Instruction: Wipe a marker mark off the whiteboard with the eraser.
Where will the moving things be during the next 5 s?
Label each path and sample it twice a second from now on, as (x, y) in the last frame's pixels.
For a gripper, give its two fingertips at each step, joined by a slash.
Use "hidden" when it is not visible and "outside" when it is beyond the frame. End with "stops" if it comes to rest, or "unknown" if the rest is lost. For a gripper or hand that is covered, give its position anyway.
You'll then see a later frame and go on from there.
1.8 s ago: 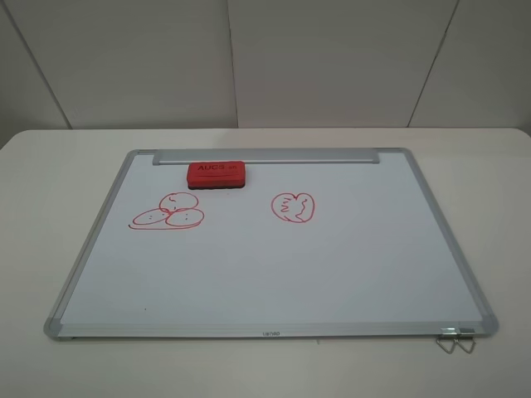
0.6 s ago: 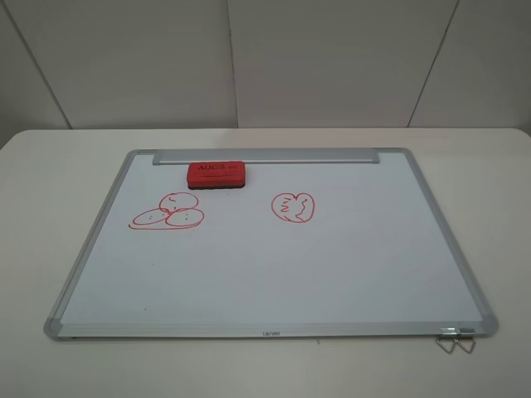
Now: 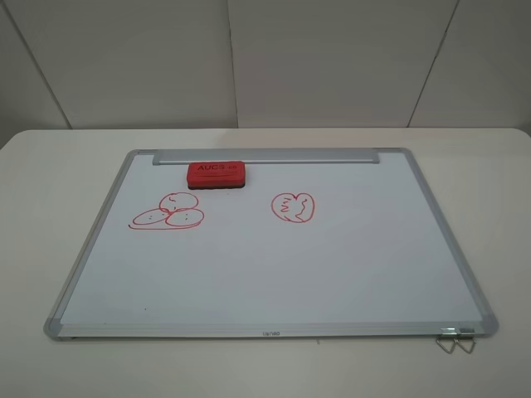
red whiteboard eraser: (216, 175) (216, 175) (216, 175) (216, 175) (216, 175) (216, 175) (216, 175) (216, 175) (216, 175) (216, 176) (214, 147)
black robot gripper: outside outside (6, 197)/(0, 183) (123, 152)/(114, 136) (157, 161)/(150, 142) (187, 173)/(183, 151) (207, 183)/(205, 158) (210, 191)/(208, 164) (211, 192)/(209, 167) (212, 187)/(210, 167) (215, 157)/(205, 140)

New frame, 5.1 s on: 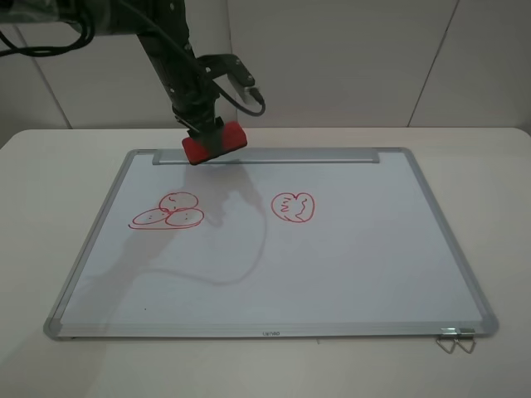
red whiteboard eraser: (214, 143) (167, 141) (139, 183) (137, 195) (139, 203) (141, 208) (174, 205) (208, 203) (189, 211) (143, 222) (136, 228)
black robot gripper: (216, 153)/(204, 135) (180, 145)/(151, 136) (154, 188)/(123, 179) (152, 199)/(121, 191) (153, 207)/(122, 200) (156, 213)/(124, 205) (189, 211)/(158, 201) (222, 210)/(193, 199) (203, 217)/(173, 206) (158, 228)/(127, 218) (151, 236)/(119, 226)

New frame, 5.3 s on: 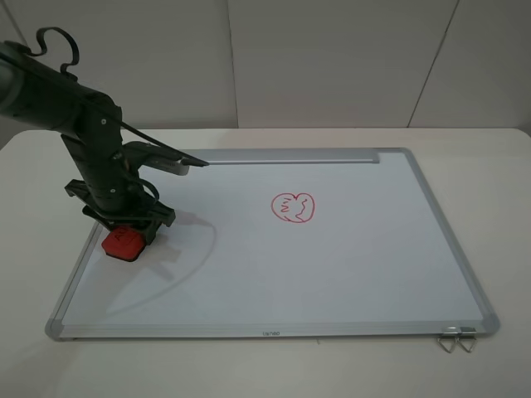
red whiteboard eraser: (132, 231) (165, 222) (197, 213) (138, 251) (127, 261) (131, 262) stops
black robot gripper: (148, 240)/(115, 231) (182, 231)/(147, 221) (216, 222)/(179, 211) (160, 259)/(119, 250) (148, 269)/(106, 265) (155, 255)/(104, 252) (120, 200)/(67, 199) (66, 154)/(18, 154) outside outside outside

